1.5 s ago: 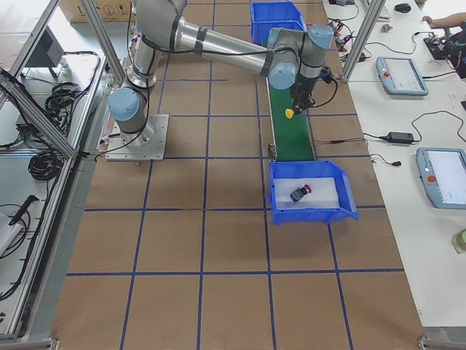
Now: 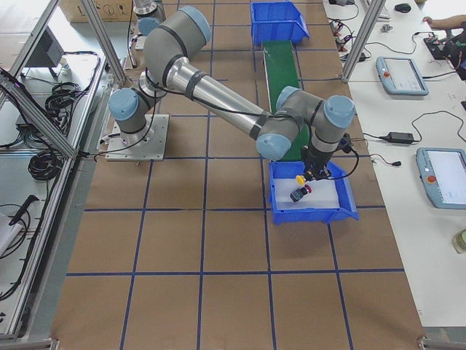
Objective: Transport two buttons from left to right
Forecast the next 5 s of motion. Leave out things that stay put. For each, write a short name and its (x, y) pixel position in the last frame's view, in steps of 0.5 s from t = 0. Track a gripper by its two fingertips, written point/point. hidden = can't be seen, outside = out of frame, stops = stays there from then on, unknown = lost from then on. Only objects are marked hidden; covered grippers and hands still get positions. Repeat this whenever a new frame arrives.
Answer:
yellow-capped push button: (306, 176) (313, 183) (320, 189) (323, 192) stops
robot's right gripper: (307, 173)/(312, 180) (321, 189)/(325, 195) (324, 188)/(329, 195) (323, 188)/(328, 195) (319, 181)/(331, 197) (321, 178)/(334, 197) (323, 170)/(338, 188) (327, 145)/(343, 162) (329, 109)/(342, 125) (320, 74)/(330, 88) (299, 55)/(305, 69)

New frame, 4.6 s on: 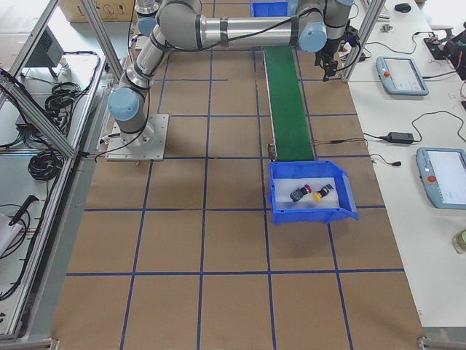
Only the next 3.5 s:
robot's right gripper: (317, 67)/(325, 81) (290, 53)/(296, 68) (258, 44)/(263, 59) (241, 42)/(244, 57) (240, 42)/(243, 57) (245, 43)/(249, 58) (249, 44)/(252, 59) (249, 46)/(253, 60)

